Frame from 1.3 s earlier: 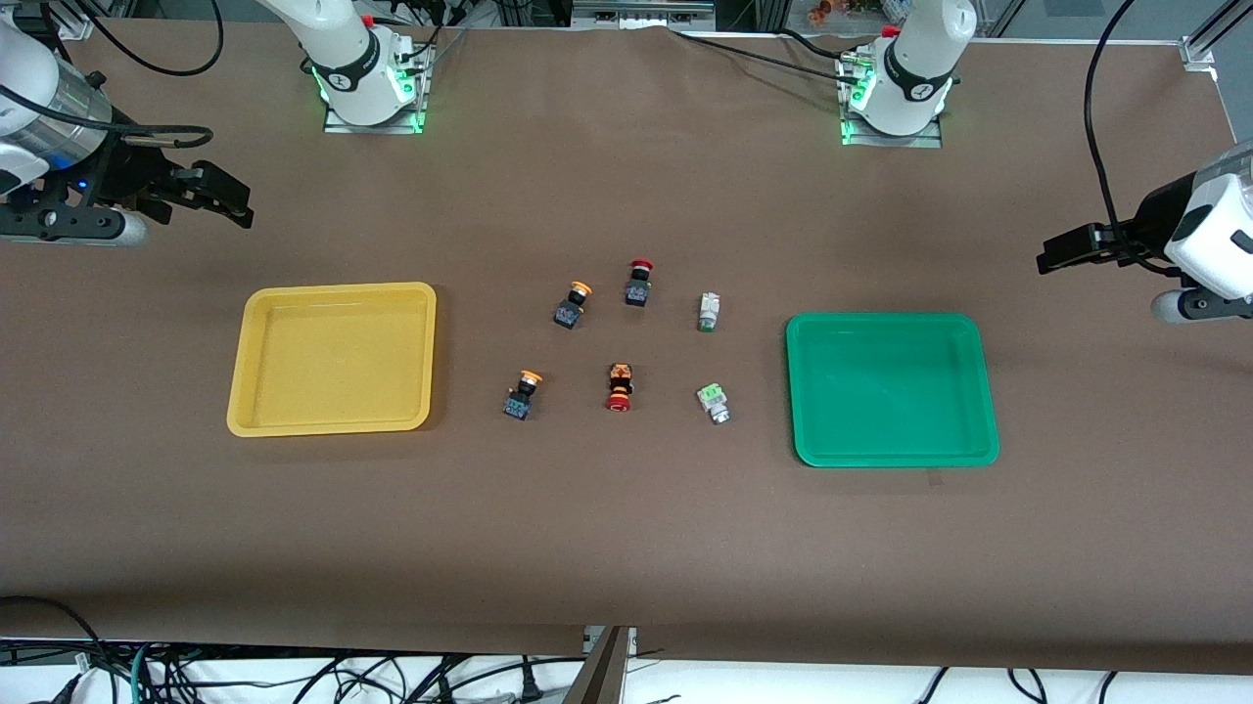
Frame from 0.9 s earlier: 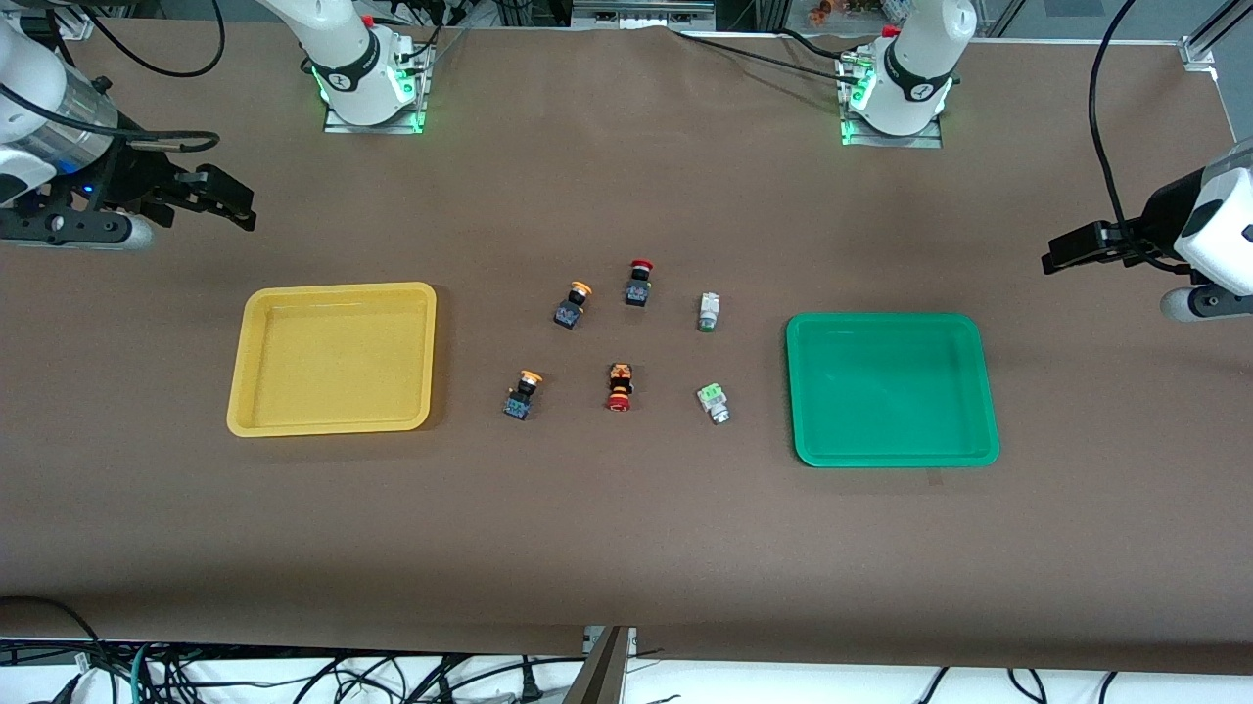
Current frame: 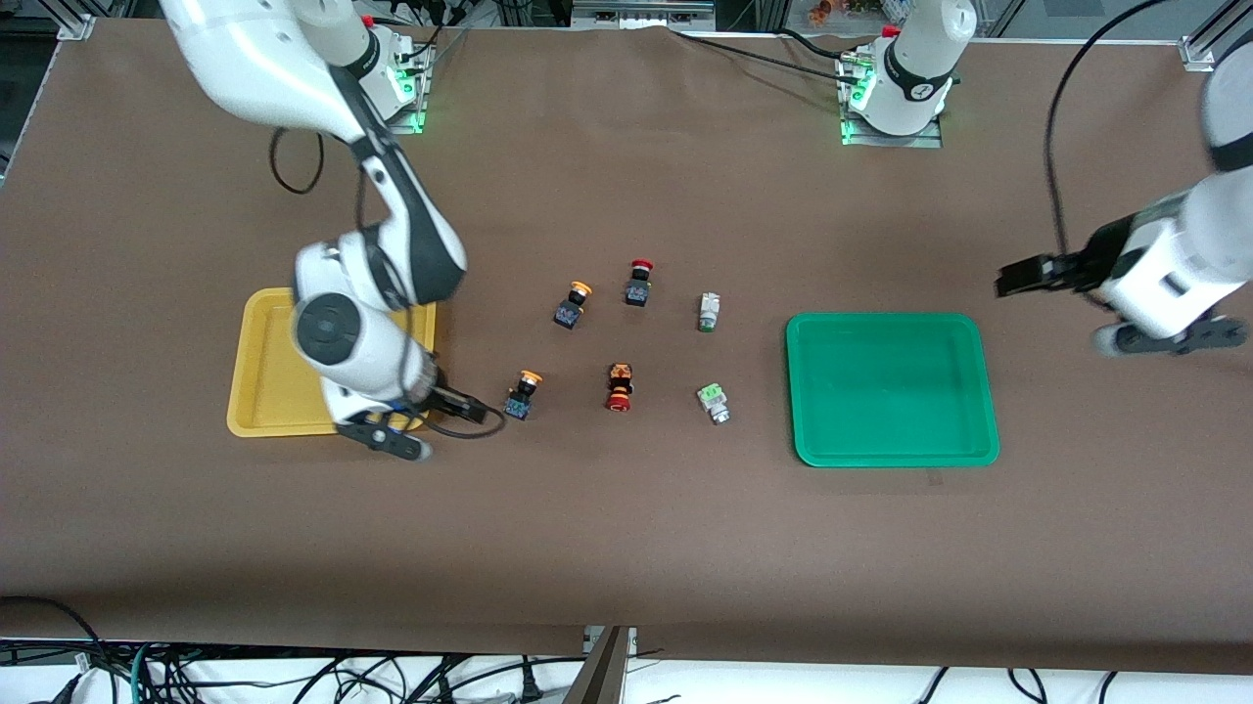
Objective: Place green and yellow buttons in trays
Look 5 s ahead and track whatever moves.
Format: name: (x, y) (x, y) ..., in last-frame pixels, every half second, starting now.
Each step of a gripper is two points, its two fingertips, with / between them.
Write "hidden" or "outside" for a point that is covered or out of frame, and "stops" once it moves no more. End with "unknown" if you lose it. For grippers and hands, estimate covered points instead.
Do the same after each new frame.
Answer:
yellow-capped black button: (523, 395) (523, 395) (523, 395) (446, 388) (340, 366) (335, 361) (339, 359) (341, 358) (341, 358) hidden hidden
yellow-capped black button: (572, 305) (572, 305) (572, 305) (572, 305) (572, 305) (572, 305) (572, 305) (572, 305) (566, 307) (410, 327) (400, 343)
green and white button: (715, 403) (715, 403) (715, 403) hidden hidden hidden hidden hidden hidden (850, 372) (850, 372)
robot's left gripper: (1000, 289)/(1070, 284) (812, 375)/(871, 361) (708, 403)/(758, 384) (688, 400)/(736, 384) (691, 400)/(728, 387) (711, 398)/(733, 390) (845, 374)/(870, 376) (844, 360)/(867, 364) (771, 348)/(823, 347) (692, 310)/(742, 312) (693, 307)/(734, 311)
robot's right gripper: (423, 398)/(474, 416) (491, 406)/(535, 429) (507, 398)/(535, 412) (442, 399)/(464, 406) (323, 376)/(346, 377) (367, 348)/(414, 361) (503, 304)/(544, 330) (560, 292)/(596, 319) (553, 309)/(571, 320) (396, 332)/(418, 337) (373, 358)/(401, 363)

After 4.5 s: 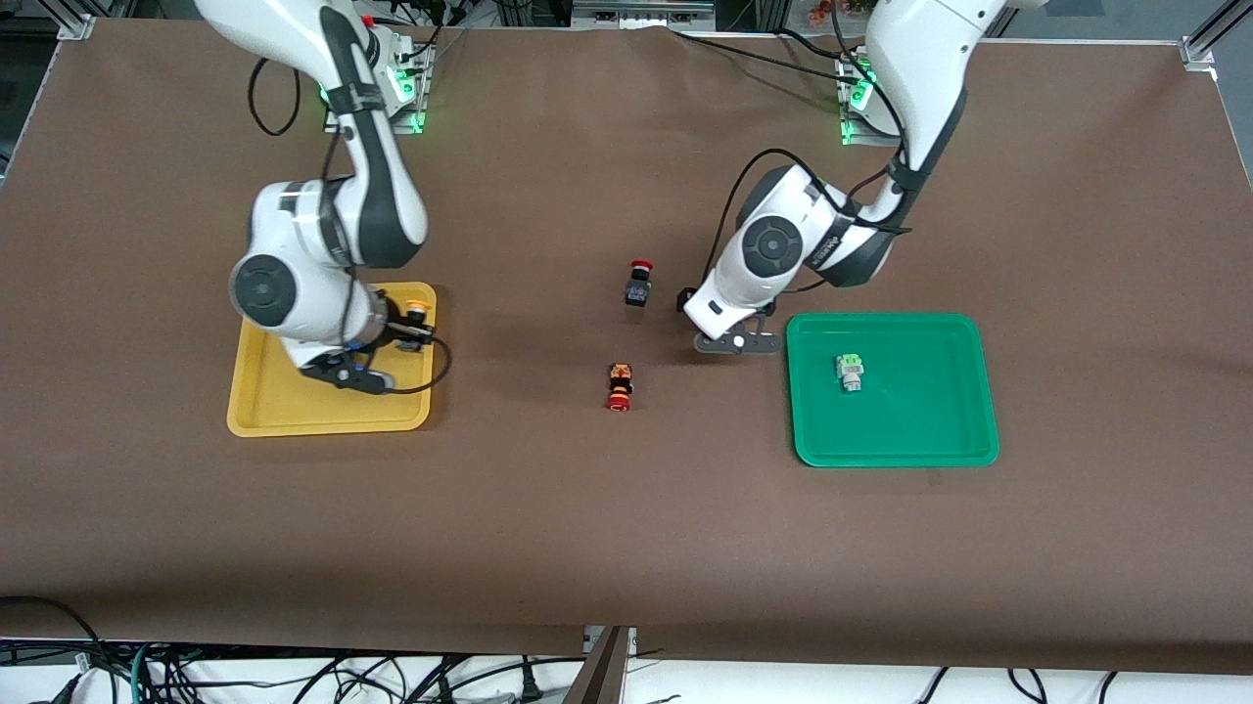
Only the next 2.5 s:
yellow-capped black button: (411, 327) (400, 342) (390, 357) stops
robot's left gripper: (694, 312)/(744, 313) (692, 307)/(735, 311) (709, 313)/(726, 314) (877, 373)/(896, 377) (916, 367)/(939, 373) (959, 373)/(1023, 386)
robot's right gripper: (403, 330)/(425, 336) (374, 358)/(400, 363) (378, 352)/(428, 364) (331, 306)/(389, 317) (236, 230)/(303, 239) (203, 233)/(273, 238)

